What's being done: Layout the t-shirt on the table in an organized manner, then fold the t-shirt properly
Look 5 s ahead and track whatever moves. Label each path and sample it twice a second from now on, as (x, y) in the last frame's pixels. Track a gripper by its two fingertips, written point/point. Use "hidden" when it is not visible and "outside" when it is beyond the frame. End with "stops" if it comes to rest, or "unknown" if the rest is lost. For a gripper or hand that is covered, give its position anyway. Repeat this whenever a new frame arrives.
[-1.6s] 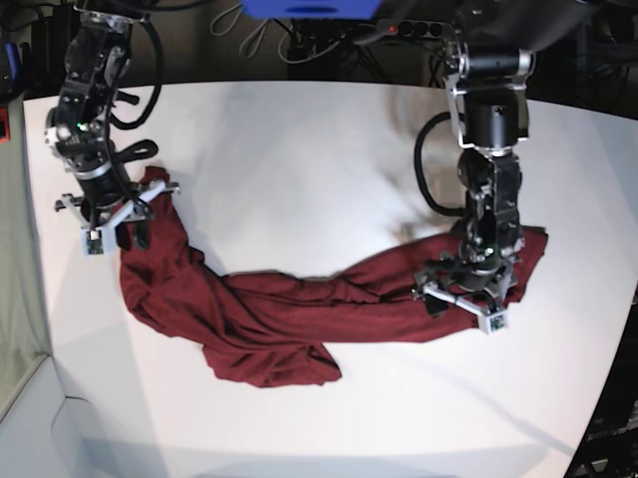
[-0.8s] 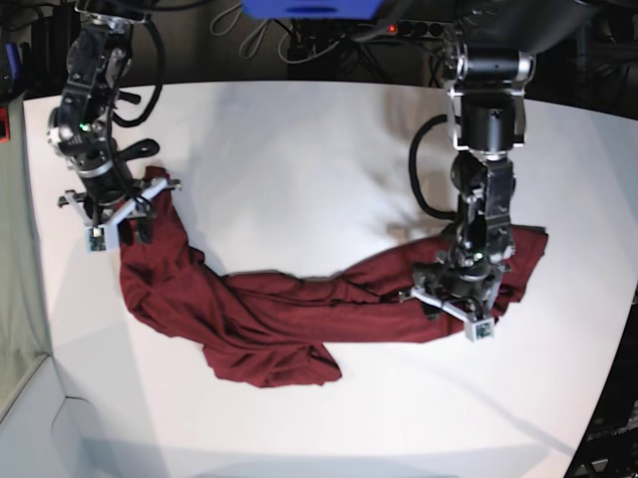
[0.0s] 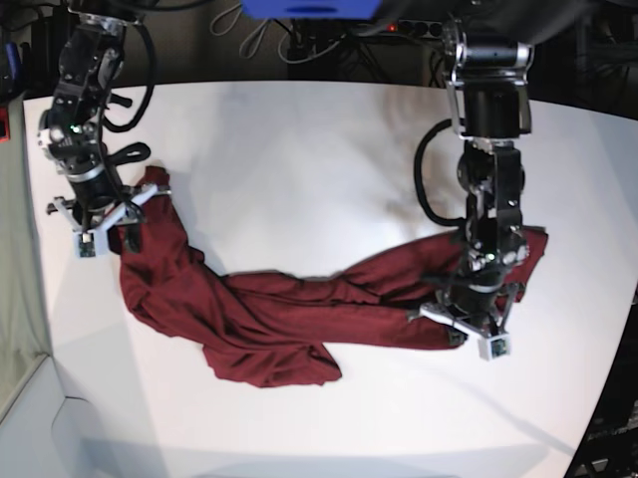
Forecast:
dark red t-shirt: (301, 298) (309, 286) (318, 274) (322, 269) (325, 264) (329, 260) (329, 261) (337, 276) (373, 315) (359, 354) (343, 337)
robot's left gripper: (452, 342)/(450, 343) (491, 293)/(489, 294) (535, 229)/(534, 230) (555, 185)/(554, 186) (557, 173)/(556, 174) (560, 174)/(559, 175) (560, 175)/(559, 176) (570, 241)/(569, 242) (572, 395)/(571, 396) outside outside
robot's right gripper: (141, 252)/(125, 254) (137, 246)/(119, 247) (171, 244)/(146, 248) (186, 243)/(161, 247) (207, 221)/(181, 226) (237, 221)/(198, 229) (234, 222)/(209, 227) (207, 255)/(204, 256) (174, 351)/(170, 352) (101, 466)/(97, 465) outside

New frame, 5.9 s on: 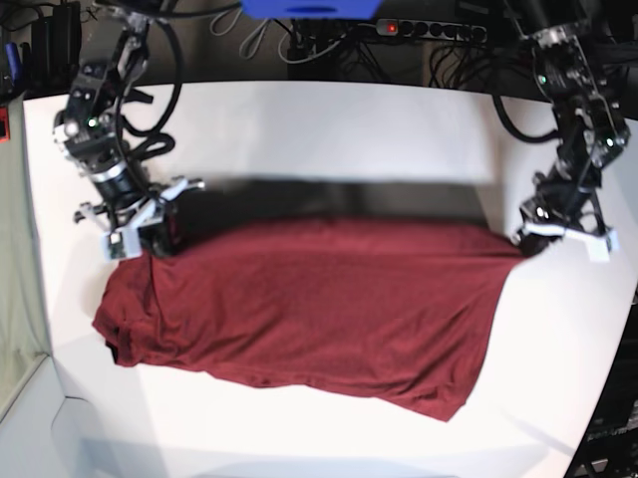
dark red t-shirt: (314, 308) (315, 269) (321, 249) (321, 244) (321, 241) (319, 240) (318, 242) (317, 244) (315, 258) (312, 272) (312, 275)
robot's left gripper: (529, 257)/(528, 258) (520, 174)/(519, 175) (544, 153)/(543, 154) (543, 141)/(541, 143) (603, 121)/(587, 138) (564, 202)/(548, 218) (517, 224)/(500, 240) (514, 247)/(497, 262) (512, 285)/(498, 302) (530, 326)/(514, 346) (552, 311)/(537, 330)
robot's right gripper: (170, 256)/(167, 257) (189, 189)/(186, 190) (179, 164)/(177, 165) (181, 149)/(178, 151) (185, 146)/(168, 152) (124, 174)/(107, 178) (155, 222)/(139, 226) (205, 252)/(191, 255) (186, 311)/(174, 311) (156, 373)/(142, 374) (126, 269)/(112, 269)

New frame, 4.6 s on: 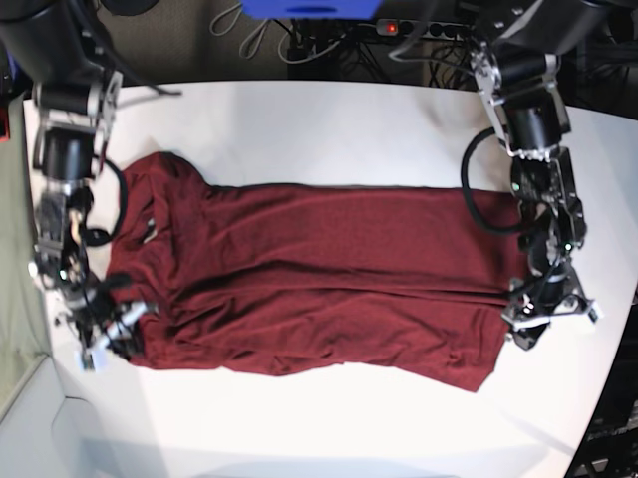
dark red t-shirt: (312, 275) (312, 275) (312, 275) (312, 275) (311, 274) (309, 273) (309, 272) (309, 272) (308, 270) (307, 266) (305, 263)
robot's left gripper: (539, 331)/(523, 350) (549, 301)/(535, 320) (550, 286)/(535, 304) (549, 280)/(534, 297) (548, 269)/(533, 286) (566, 260)/(552, 278) (565, 250)/(551, 268) stops
robot's right gripper: (142, 355)/(127, 357) (129, 257)/(115, 257) (117, 249)/(104, 248) (114, 236)/(112, 236) (116, 217)/(115, 217) (105, 224)/(99, 224) (143, 218)/(118, 217) (101, 209)/(98, 209) (75, 248)/(71, 248) (81, 208)/(78, 206) (102, 161)/(100, 159)

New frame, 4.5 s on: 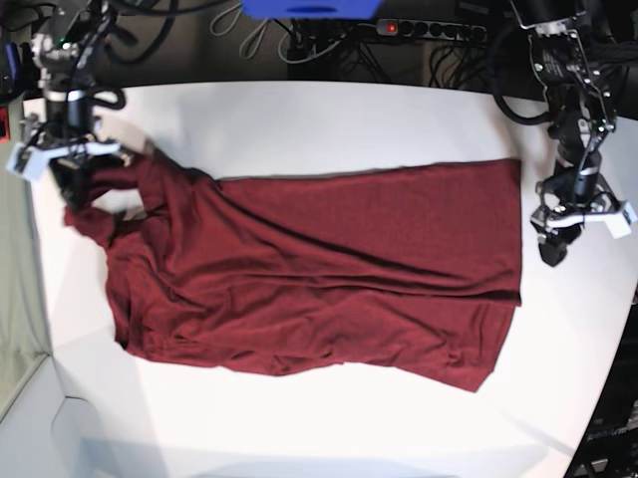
robot's left gripper: (565, 249)/(551, 267) (565, 251)/(550, 268) (543, 258)/(528, 275) (539, 258)/(524, 275) (540, 256)/(524, 274) (540, 256)/(524, 273) (540, 257)/(525, 274) (542, 263)/(526, 280) (570, 224)/(553, 240) outside outside/(630, 178)
robot's right gripper: (71, 214)/(68, 212) (108, 165)/(105, 164) (117, 119)/(111, 116) (123, 112)/(104, 100) (89, 190)/(65, 179) (100, 235)/(74, 225) (88, 222)/(86, 221) (61, 230)/(59, 230) (205, 243)/(203, 244) (414, 197)/(412, 199) (464, 144)/(463, 146)

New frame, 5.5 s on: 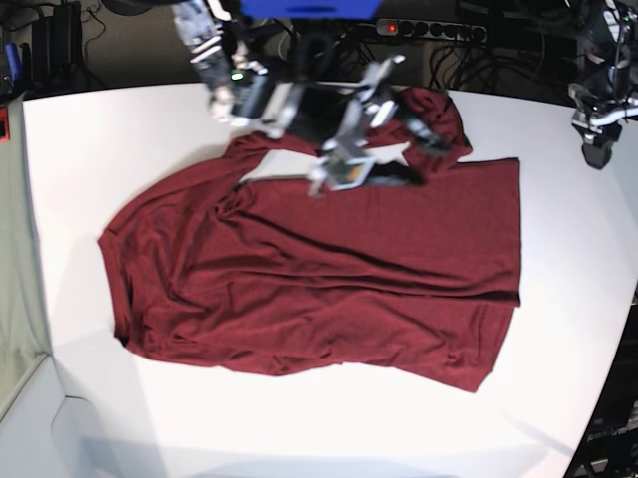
dark red t-shirt: (321, 259) (321, 259) (321, 259) (321, 259) (321, 259) (321, 259) (321, 259) (320, 259) (335, 262) stops
robot's left gripper: (607, 152)/(598, 171) (511, 202)/(498, 218) (455, 170)/(429, 177) (455, 180)/(426, 183) (420, 174)/(390, 170) (419, 167)/(389, 162) (415, 165)/(395, 162) (398, 166)/(397, 166) (517, 179)/(516, 179) (504, 139)/(503, 140) (469, 132)/(468, 132)
robot's right gripper: (441, 155)/(422, 183) (303, 193)/(278, 208) (290, 190)/(266, 205) (290, 195)/(266, 210) (279, 197)/(255, 212) (275, 196)/(252, 210) (267, 201)/(243, 214) (267, 200)/(244, 213) (268, 202)/(244, 215) (270, 198)/(248, 209) (249, 214)/(229, 222)

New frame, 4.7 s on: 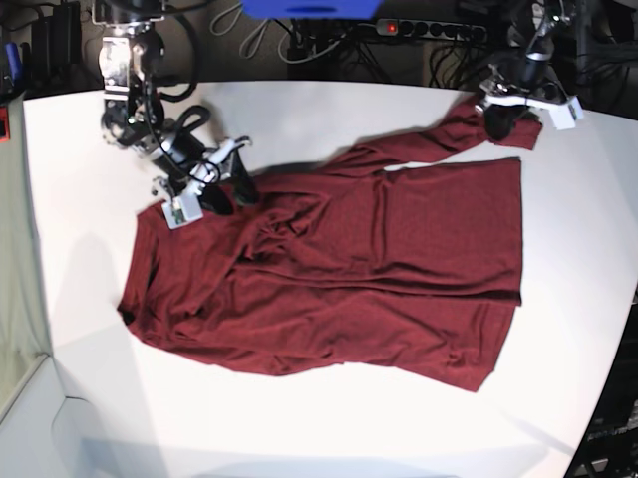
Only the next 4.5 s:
robot's left gripper: (495, 142)/(494, 142) (451, 114)/(450, 114) (429, 71)/(428, 70) (457, 66)/(456, 65) (426, 67)/(405, 43) (420, 69)/(395, 42) (384, 127)/(354, 103) (345, 119)/(319, 92) (310, 124)/(289, 102) (326, 140)/(324, 138)
robot's right gripper: (256, 205)/(235, 214) (249, 217)/(228, 225) stops

